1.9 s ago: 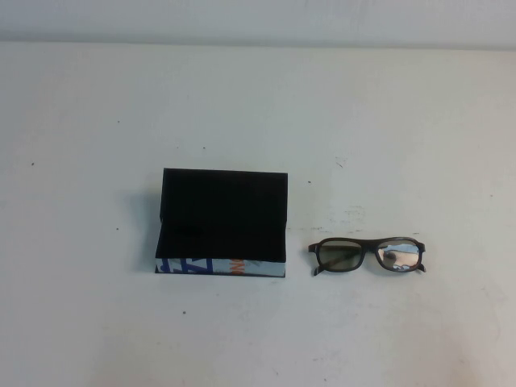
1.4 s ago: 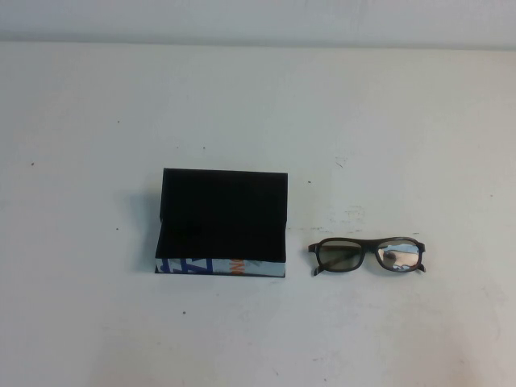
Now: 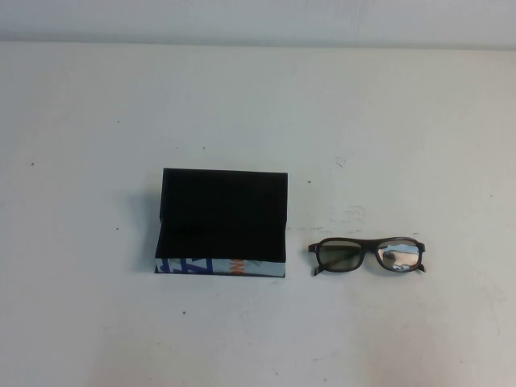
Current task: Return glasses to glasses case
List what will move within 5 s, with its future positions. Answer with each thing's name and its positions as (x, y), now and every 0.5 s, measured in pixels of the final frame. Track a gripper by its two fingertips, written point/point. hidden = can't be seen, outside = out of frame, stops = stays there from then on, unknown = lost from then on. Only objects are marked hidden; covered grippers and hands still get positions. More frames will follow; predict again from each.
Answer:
dark-framed glasses: (367, 255) (367, 255) (367, 255) (367, 255) (367, 255) (366, 253) (365, 249) (366, 248) (354, 248) (257, 231) (225, 229)
robot's right gripper: outside (499, 300)/(499, 300) (392, 283)/(392, 283) (375, 258)/(373, 235) (366, 245)/(362, 219) (369, 254)/(363, 229) (370, 256)/(365, 234) (372, 248)/(370, 239) (359, 253)/(359, 250) (266, 225)/(266, 223) (222, 228)/(222, 225)

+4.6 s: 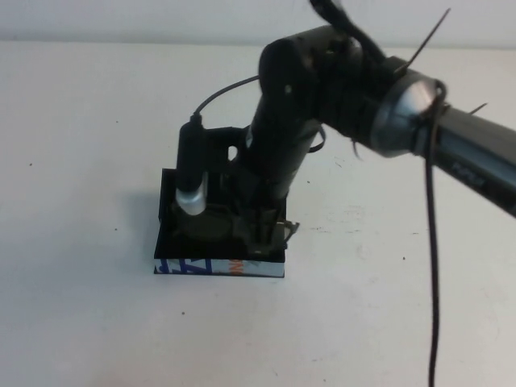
dark-framed glasses: (235, 228) (223, 229) (222, 231) (222, 233) (223, 239) (224, 244) stops
robot's right gripper: (244, 227)/(244, 224) (225, 228)/(225, 225) (229, 235)/(229, 233) (229, 238)/(229, 236) (226, 231)/(226, 229) (232, 244)/(232, 243) (230, 252)/(230, 227) (230, 230)/(230, 209) (265, 190)/(265, 190) (317, 132)/(317, 132) (308, 131)/(308, 131)

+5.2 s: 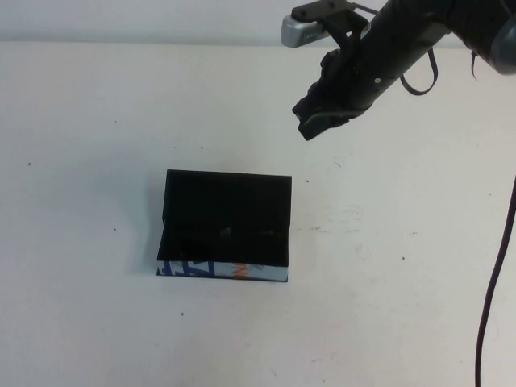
black glasses case with printed side: (226, 226) (226, 226) (226, 226) (226, 226) (226, 226) (225, 227) (225, 229) (225, 229) (225, 229) (224, 232) (221, 253)
robot's left gripper: outside (86, 275)/(86, 275) (172, 255)/(172, 255) (208, 279)/(208, 279) (211, 282)/(211, 282) (213, 283)/(213, 283) (213, 283)/(213, 283) (213, 283)/(213, 283) (213, 283)/(213, 283) (213, 283)/(213, 283) (199, 283)/(199, 283)
robot's right gripper: (308, 131)/(308, 131) (308, 131)/(308, 131) (308, 131)/(308, 131) (286, 130)/(286, 130) (259, 127)/(259, 127) (249, 153)/(249, 153) (248, 166)/(248, 166) (253, 150)/(253, 150) (252, 179)/(252, 179) (232, 177)/(232, 177) (220, 227)/(220, 227)

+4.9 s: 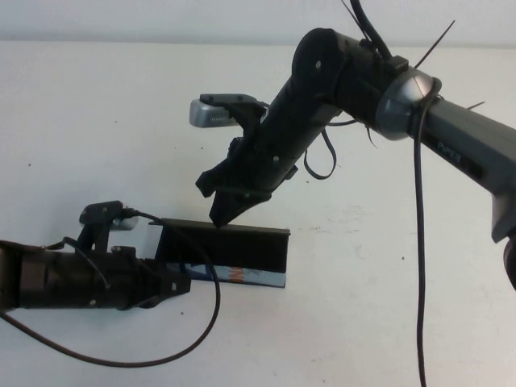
robot's left gripper: (209, 284)/(209, 284) (142, 269)/(142, 269) (134, 253)/(134, 253) (81, 209)/(81, 209) outside outside stops
robot's right gripper: (218, 217)/(218, 217) (231, 262)/(231, 262) (233, 272)/(233, 272) (240, 225)/(240, 225) (322, 235)/(322, 235) (397, 249)/(397, 249) (409, 253)/(409, 253) (507, 246)/(507, 246) outside outside outside

